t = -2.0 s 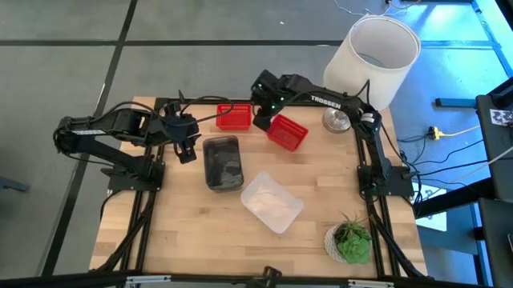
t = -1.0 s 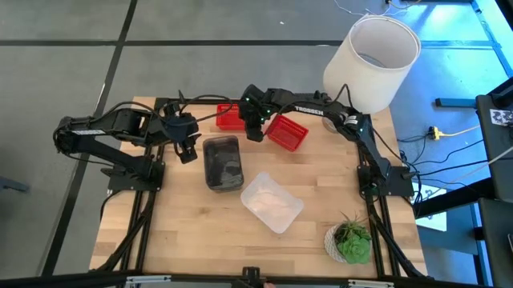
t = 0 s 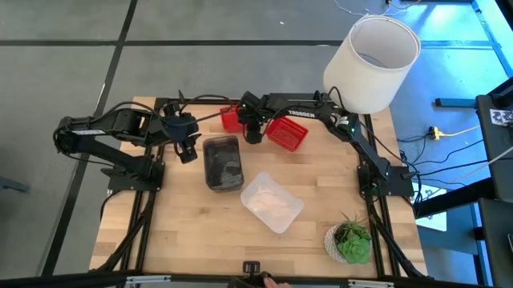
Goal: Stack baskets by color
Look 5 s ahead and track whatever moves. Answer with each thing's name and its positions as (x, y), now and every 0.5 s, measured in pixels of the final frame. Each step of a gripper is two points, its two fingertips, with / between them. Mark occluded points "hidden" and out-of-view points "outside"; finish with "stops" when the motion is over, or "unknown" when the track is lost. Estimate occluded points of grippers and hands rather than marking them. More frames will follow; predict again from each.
red plastic basket: (236, 118) (240, 115) (249, 104) (284, 111) (292, 125) (286, 127) (283, 120) (285, 114) (286, 122) (286, 131) (287, 138)
robot's right gripper: (247, 128)/(248, 124) (247, 127)/(247, 127) (255, 118)/(255, 118) (279, 120)/(279, 120) (283, 135)/(283, 135) (277, 132)/(277, 132) (274, 135)/(274, 135) (289, 135)/(289, 135) (282, 144)/(283, 144) (283, 149)/(284, 148) (277, 150)/(280, 147)

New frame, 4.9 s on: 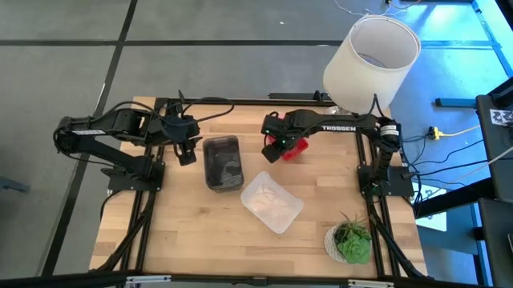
robot's left gripper: (201, 129)/(203, 137) (186, 128)/(188, 136) (174, 128)/(176, 135) (163, 129)/(163, 137) (164, 132)/(164, 140) (183, 141)/(183, 149) (197, 149)/(197, 156) (200, 150)/(201, 157) (199, 146)/(201, 153) stops
robot's right gripper: (278, 151)/(281, 148) (280, 144)/(282, 139) (311, 146)/(312, 140) (343, 150)/(342, 145) (355, 154)/(353, 149) (349, 155)/(348, 151) (335, 159)/(335, 156) (322, 167)/(321, 164) stops

